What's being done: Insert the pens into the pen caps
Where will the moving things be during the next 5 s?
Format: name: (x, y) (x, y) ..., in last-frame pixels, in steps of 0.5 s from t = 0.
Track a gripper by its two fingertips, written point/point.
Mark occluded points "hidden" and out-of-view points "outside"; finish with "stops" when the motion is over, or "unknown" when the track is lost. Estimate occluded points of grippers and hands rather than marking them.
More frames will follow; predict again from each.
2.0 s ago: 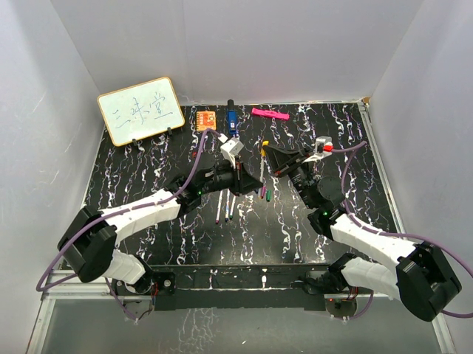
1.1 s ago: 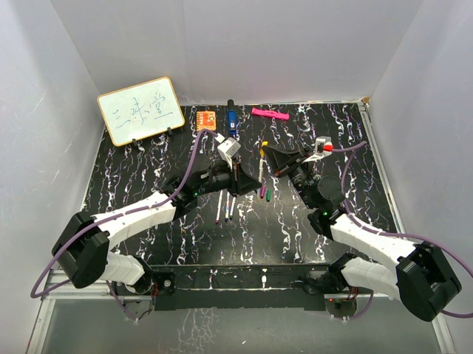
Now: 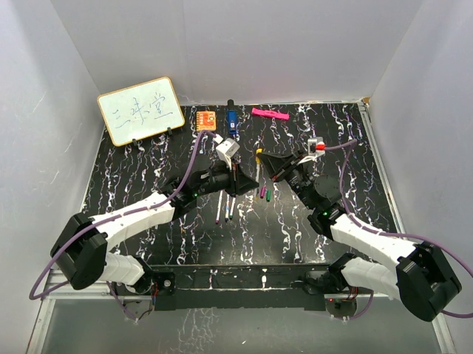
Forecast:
white pen with yellow tip: (258, 176) (254, 176) (251, 176) (247, 176) (241, 177) (237, 171) (224, 168) (206, 168) (201, 170) stops
yellow pen cap: (259, 155) (255, 159) (251, 157) (247, 160) (241, 161) (238, 153) (225, 153) hidden hidden hidden hidden
robot's left gripper: (258, 184)/(258, 184) (255, 183)/(255, 183) (251, 179)/(252, 179) (247, 180)/(248, 180) (242, 180)/(242, 180) (237, 175)/(237, 175) (224, 174)/(224, 174) (205, 171)/(206, 171) (201, 174)/(202, 174) (201, 175)/(202, 175) (201, 169)/(205, 169)
robot's right gripper: (261, 152)/(261, 152) (256, 157)/(256, 157) (251, 155)/(251, 155) (247, 159)/(248, 159) (241, 162)/(241, 162) (239, 151)/(240, 151) (251, 135)/(276, 135) (256, 136)/(281, 139) (257, 145)/(283, 146) (261, 145)/(285, 150) (264, 144)/(287, 150)

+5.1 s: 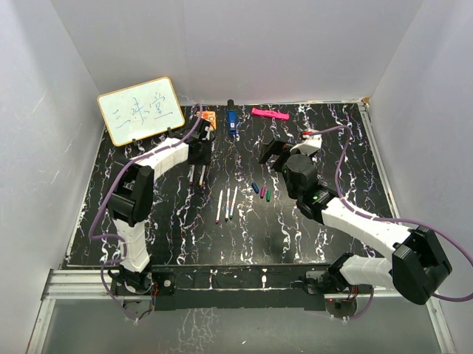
white pen with magenta tip: (219, 206) (219, 206) (219, 206) (219, 206) (219, 206) (219, 206) (218, 206) (216, 205) (215, 203) (212, 196) (213, 193)
robot's left gripper: (201, 164)/(207, 164) (200, 172)/(207, 172) (213, 188)/(221, 190) (210, 205)/(220, 207) (212, 208)/(222, 210) (213, 207)/(222, 209) (214, 207)/(219, 208) (216, 207)/(216, 207) (215, 206)/(215, 206) (213, 196)/(213, 197) (215, 194)/(215, 194)
robot's right gripper: (264, 144)/(288, 150) (268, 146)/(288, 151) (269, 153)/(282, 156) (268, 153)/(281, 157) (269, 153)/(283, 156) (270, 154)/(284, 157) (270, 156)/(284, 160) (271, 158)/(284, 162) (271, 172)/(276, 173) (266, 179)/(271, 179) (262, 181)/(266, 182)

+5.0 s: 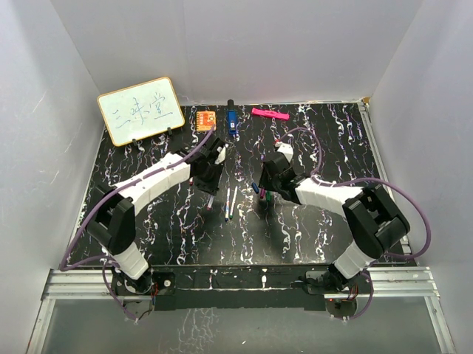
white pen with magenta tip: (213, 193) (212, 192) (212, 193) (212, 193) (212, 192) (213, 192) (214, 193) (216, 196) (246, 197) (253, 192) (260, 188)
magenta pen cap: (262, 192) (262, 193) hidden hidden hidden hidden hidden hidden (266, 159) (264, 158) (263, 157)
robot's left gripper: (215, 194)/(215, 194) (213, 193)/(213, 193) (213, 195)/(213, 195) (213, 194)/(213, 194) (213, 194)/(213, 194) (213, 194)/(213, 194) (214, 193)/(214, 193) (218, 199)/(218, 199) (247, 199)/(248, 199) (257, 191)/(258, 191) (261, 190)/(261, 190)
robot's right gripper: (261, 181)/(266, 182) (260, 188)/(265, 188) (262, 189)/(267, 190) (260, 188)/(265, 189) (259, 188)/(263, 189) (259, 191)/(263, 191) (260, 190)/(261, 190) (271, 170)/(271, 170) (267, 161)/(267, 161) (263, 159)/(264, 159) (263, 156)/(263, 156)

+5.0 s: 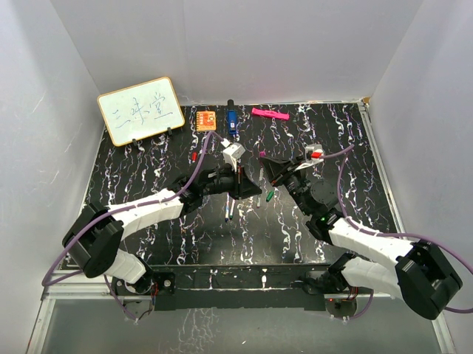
white pen with magenta tip: (260, 187) (260, 187) (260, 187) (260, 187) (259, 187) (258, 187) (257, 186) (256, 184) (255, 179) (253, 175) (249, 175)
magenta pen cap: (262, 157) (262, 157) (262, 157) (262, 158) (262, 158) (262, 159) (260, 159) (258, 160) (257, 159) (255, 156) (252, 157)
robot's left gripper: (261, 190)/(261, 190) (261, 189)/(261, 189) (261, 190)/(261, 190) (260, 190)/(260, 190) (260, 189)/(260, 190) (259, 190)/(259, 190) (259, 190)/(259, 190) (258, 186)/(258, 186) (257, 182)/(257, 182) (253, 175)/(253, 176) (248, 174)/(248, 174)
robot's right gripper: (263, 156)/(263, 156) (264, 155)/(264, 155) (264, 155)/(264, 155) (263, 156)/(264, 156) (262, 157)/(262, 157) (262, 158)/(262, 158) (261, 158)/(261, 158) (260, 159)/(260, 159) (258, 161)/(258, 160) (255, 157)/(255, 157) (251, 158)/(251, 158)

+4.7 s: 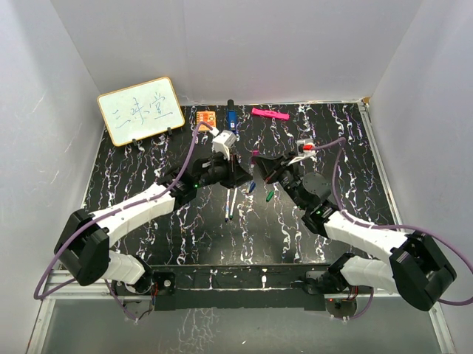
white pen with magenta tip: (251, 175) (247, 175) (240, 171) (226, 168) (218, 172) (215, 173) (214, 173) (214, 173) hidden hidden hidden
magenta pen cap: (254, 156) (249, 158) (241, 154) (226, 152) (222, 156) (220, 158) hidden hidden hidden hidden hidden
robot's left gripper: (250, 174)/(250, 174) (246, 175)/(247, 175) (243, 170)/(243, 170) (226, 171)/(227, 171) (216, 176)/(217, 176) (215, 175)/(215, 175) (212, 172)/(217, 173) (211, 169)/(217, 169) (220, 193)/(227, 195) (220, 200)/(228, 201) (222, 202)/(229, 204)
robot's right gripper: (254, 157)/(255, 157) (248, 160)/(248, 160) (242, 159)/(246, 158) (255, 139)/(278, 139) (262, 145)/(285, 147) (262, 149)/(287, 151) (261, 151)/(286, 153) (284, 141)/(302, 148) (281, 151)/(290, 154) (280, 155)/(291, 159) (279, 156)/(291, 160)

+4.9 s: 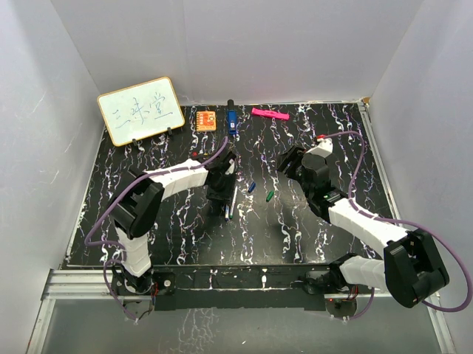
white pen with blue tip: (227, 204) (220, 203) (214, 202) stops
robot's left gripper: (222, 202)/(229, 204) (218, 199)/(224, 201) (213, 199)/(216, 200) (212, 211)/(216, 213) (212, 211)/(216, 212) (212, 210)/(216, 212) (212, 209)/(216, 210) (212, 208)/(216, 209) (212, 205)/(215, 206) stops
robot's right gripper: (279, 156)/(291, 160) (278, 156)/(289, 161) (278, 156)/(289, 161) (279, 157)/(290, 162) (279, 158)/(290, 163) (277, 159)/(288, 163) (275, 159)/(287, 163) (275, 160)/(286, 164) (274, 161)/(286, 164) (274, 161)/(285, 164) (266, 172)/(275, 174)

